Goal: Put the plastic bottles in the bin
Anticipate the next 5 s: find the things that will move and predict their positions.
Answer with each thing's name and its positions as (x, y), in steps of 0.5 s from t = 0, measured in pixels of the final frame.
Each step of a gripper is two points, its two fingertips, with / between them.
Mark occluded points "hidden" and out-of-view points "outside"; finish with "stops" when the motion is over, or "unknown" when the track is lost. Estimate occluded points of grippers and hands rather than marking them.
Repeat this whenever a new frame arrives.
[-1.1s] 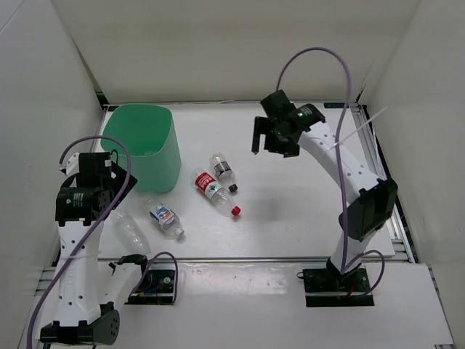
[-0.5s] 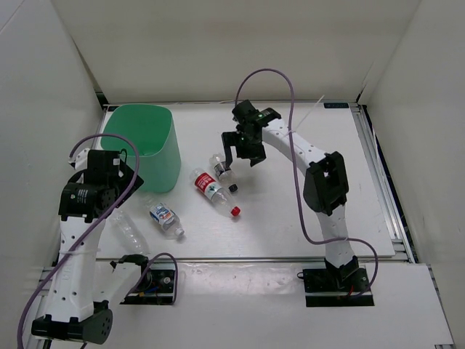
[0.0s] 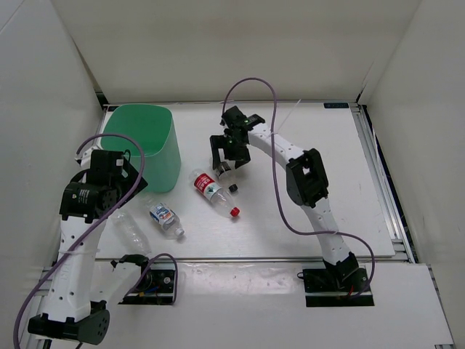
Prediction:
small bottle with black label and cap: (223, 172) (210, 153) (173, 105) (142, 119) hidden hidden hidden hidden hidden hidden hidden
bottle with red label and cap: (214, 193) (207, 198) (197, 207) (189, 213) (192, 211) (198, 207) (201, 169) (204, 120) (198, 84) (147, 122) (144, 150)
robot's left gripper: (115, 203)/(140, 184) (111, 197)/(137, 178) (105, 194)/(134, 179) (110, 190)/(140, 178) (111, 201)/(136, 183) (113, 221)/(130, 197) (107, 220)/(124, 196) (109, 223)/(126, 198) (123, 223)/(141, 199) (127, 216)/(147, 193) (128, 241)/(141, 216)
robot's right gripper: (214, 169)/(234, 168) (215, 166)/(226, 166) (161, 90)/(171, 90) (133, 116)/(157, 108) (204, 150)/(225, 141) (200, 204)/(217, 195) (193, 205)/(210, 199) (208, 200)/(218, 197) (188, 68)/(199, 66) (136, 123)/(158, 112) (203, 56)/(235, 46)

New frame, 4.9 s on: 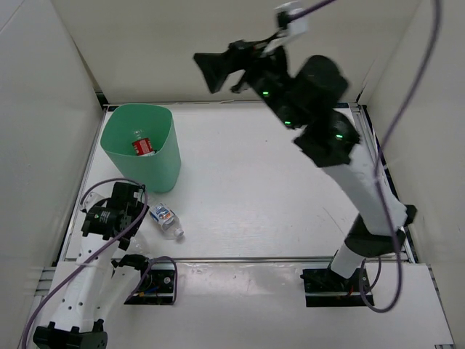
clear unlabelled bottle: (130, 231) (130, 231) (136, 238) (105, 185) (100, 132) (145, 143) (157, 142) stops
bottle with blue label: (164, 217) (164, 217) (164, 217) (164, 217) (164, 217) (164, 217) (164, 217) (164, 217) (159, 214) (123, 169) hidden
robot's left gripper: (127, 238)/(141, 213) (125, 248)/(136, 223) (129, 253)/(135, 235) (102, 200)/(106, 179) (91, 143)/(103, 126) (85, 133)/(109, 110) (150, 198)/(167, 183) (156, 220)/(174, 204) (159, 222)/(173, 211) (120, 177)/(132, 161) (110, 135)/(134, 119)
robot's right gripper: (191, 59)/(223, 50) (190, 129)/(216, 115) (203, 131)/(229, 117) (204, 137)/(230, 123) (203, 140)/(228, 125) (208, 149)/(234, 135) (209, 149)/(234, 135) (208, 154)/(233, 138) (209, 154)/(233, 138) (209, 154)/(234, 137) (206, 156)/(230, 140)

